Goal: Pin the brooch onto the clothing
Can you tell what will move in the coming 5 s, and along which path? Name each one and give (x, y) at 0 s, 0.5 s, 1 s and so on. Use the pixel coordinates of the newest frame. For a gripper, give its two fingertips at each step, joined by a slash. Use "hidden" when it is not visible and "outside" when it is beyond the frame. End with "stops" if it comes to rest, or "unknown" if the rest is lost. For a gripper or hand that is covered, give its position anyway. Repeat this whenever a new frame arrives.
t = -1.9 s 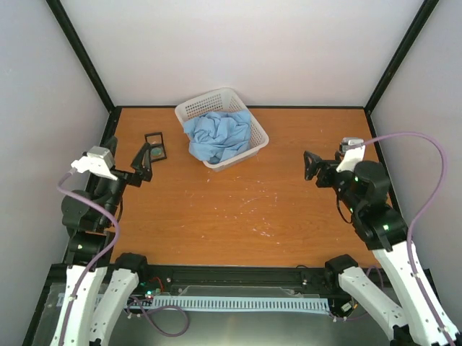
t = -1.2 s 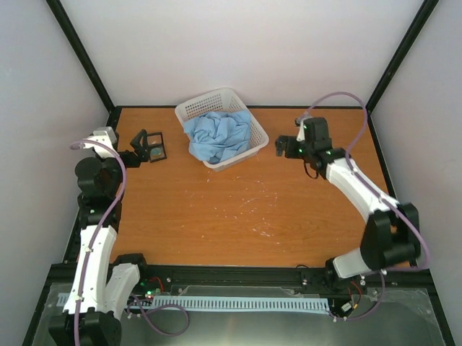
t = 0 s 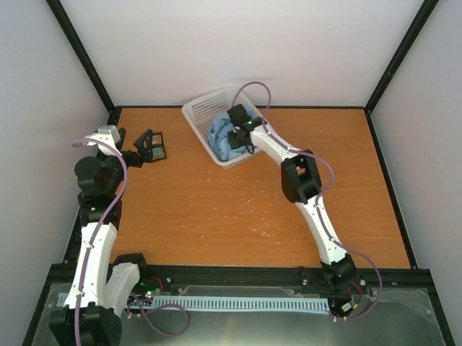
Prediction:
white plastic basket: (228, 126) (309, 130) (353, 132) (362, 133) stops
light blue shirt: (232, 135) (310, 138) (354, 139) (357, 110) (297, 87) (236, 124) (221, 153) (219, 152) (213, 156) (221, 157) (225, 157)
robot's left gripper: (124, 129)/(150, 130) (127, 129)/(153, 131) (131, 129)/(157, 132) (133, 129)/(158, 132) (133, 129)/(158, 132) (135, 129)/(160, 132) (212, 143)/(229, 151) (247, 172)/(264, 184) (237, 169)/(238, 170) (215, 124)/(216, 124) (215, 106)/(215, 106)
robot's right gripper: (239, 143)/(240, 143) (333, 151)/(334, 151) (356, 149)/(356, 149) (362, 120)/(363, 120) (328, 50)/(330, 50) (252, 184)/(274, 177) (282, 156)/(304, 160) (284, 166)/(303, 172) (282, 166)/(299, 170) (259, 169)/(272, 154) (264, 185)/(278, 163)

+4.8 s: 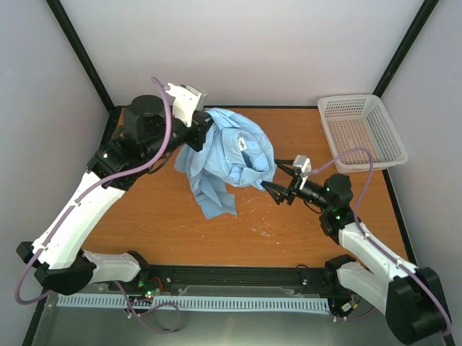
light blue shirt: (226, 157) (225, 156) (223, 154) (222, 153) (258, 176) (262, 181) (262, 170) (249, 162) (246, 184) (240, 182) (227, 182)
robot's left gripper: (216, 113)/(216, 114) (215, 101)/(216, 101) (200, 101)/(201, 102) (199, 99)/(202, 101) (185, 142)/(208, 142) (218, 167)/(234, 169) (237, 160)/(237, 160) (139, 94)/(140, 95) (122, 75)/(122, 76) (165, 124)/(191, 123) (201, 156)/(223, 160)
robot's right gripper: (262, 181)/(274, 162) (261, 171)/(275, 151) (271, 139)/(296, 121) (268, 126)/(269, 125) (321, 135)/(321, 135) (323, 146)/(323, 146) (325, 141)/(325, 141) (365, 125)/(365, 125) (399, 108)/(399, 108) (295, 140)/(319, 135) (259, 166)/(274, 164)

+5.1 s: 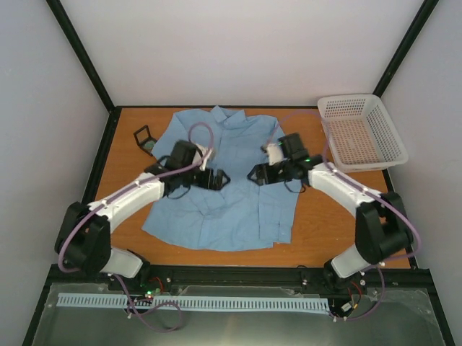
light blue shirt: (227, 182) (231, 185) (233, 188) (235, 190) (236, 193) (240, 195) (241, 195) (242, 195) (246, 191) (251, 186) (251, 186)
robot's left gripper: (207, 174)/(228, 178) (201, 219)/(221, 217) (217, 233)/(235, 236) (193, 194)/(216, 189) (184, 206)/(206, 198) (191, 202)/(211, 196) (185, 178)/(207, 174) (186, 160)/(209, 158) (188, 159)/(212, 158) (182, 164)/(205, 162) (198, 199)/(218, 195)
robot's right gripper: (249, 177)/(262, 174) (252, 220)/(257, 219) (277, 208)/(290, 210) (258, 174)/(270, 174) (270, 179)/(281, 180) (286, 185)/(300, 188) (262, 146)/(272, 147) (263, 128)/(267, 128) (294, 125)/(298, 126) (243, 144)/(256, 143) (250, 190)/(260, 190)

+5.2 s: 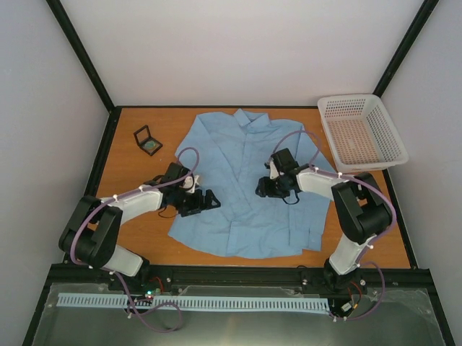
light blue shirt: (251, 186) (261, 190) (261, 190) (261, 190) (261, 190) (255, 190) (252, 190) (252, 190) (252, 190) (250, 190) (225, 198)
robot's left gripper: (201, 211)/(220, 205) (212, 221)/(229, 219) (185, 167)/(209, 168) (181, 164)/(205, 165) (175, 163)/(201, 164) (122, 127)/(156, 129) (104, 129)/(140, 130) (118, 141)/(152, 142) (201, 176)/(224, 179) (216, 195)/(235, 197) (184, 202)/(204, 195)
robot's right gripper: (257, 192)/(268, 192) (280, 195)/(293, 197) (260, 210)/(271, 210) (258, 218)/(268, 217) (249, 206)/(249, 206) (139, 205)/(139, 205) (104, 206)/(106, 203) (173, 190)/(183, 187) (269, 177)/(287, 178) (286, 176)/(305, 179) (278, 170)/(295, 170)

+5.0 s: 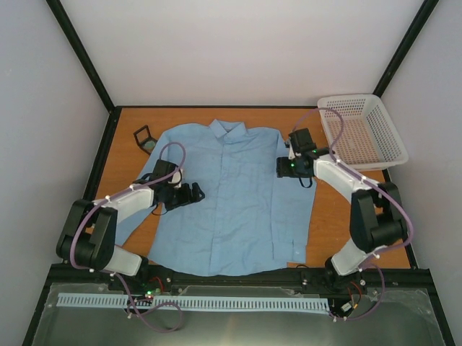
light blue shirt: (223, 199) (223, 199) (224, 198) (230, 194) (234, 190) (234, 190) (248, 192) (253, 193) (253, 193) (239, 194) (233, 194)
robot's left gripper: (183, 202)/(204, 196) (181, 204)/(202, 197) (181, 205)/(201, 197) (181, 205)/(201, 197) (182, 204)/(202, 196) (182, 203)/(202, 195) (180, 201)/(201, 194) (202, 184)/(221, 182) (223, 179)/(240, 175) (193, 180)/(211, 173) (192, 182)/(210, 174)
robot's right gripper: (278, 170)/(294, 170) (272, 151)/(287, 150) (290, 150)/(297, 149) (306, 135)/(315, 132) (284, 139)/(304, 134) (288, 167)/(304, 165) (317, 176)/(325, 174) (306, 168)/(322, 166) (301, 166)/(322, 165) (292, 174)/(312, 173) (302, 181)/(315, 179)

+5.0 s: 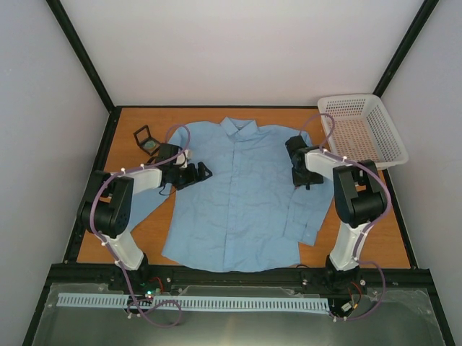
robot's left gripper: (192, 182)/(210, 174) (193, 182)/(211, 174) (194, 184)/(212, 176) (193, 185)/(211, 177) (194, 188)/(211, 180) (193, 190)/(211, 182) (194, 190)/(211, 182) (193, 175)/(210, 170) (196, 138)/(214, 133) (199, 129)/(217, 124) (177, 130)/(194, 123)
robot's right gripper: (304, 182)/(318, 180) (309, 189)/(328, 187) (295, 201)/(313, 205) (304, 191)/(325, 202) (268, 154)/(290, 157) (282, 155)/(304, 160) (294, 137)/(316, 140) (261, 146)/(284, 144) (250, 150)/(271, 150) (267, 126)/(286, 130) (285, 125)/(304, 131)

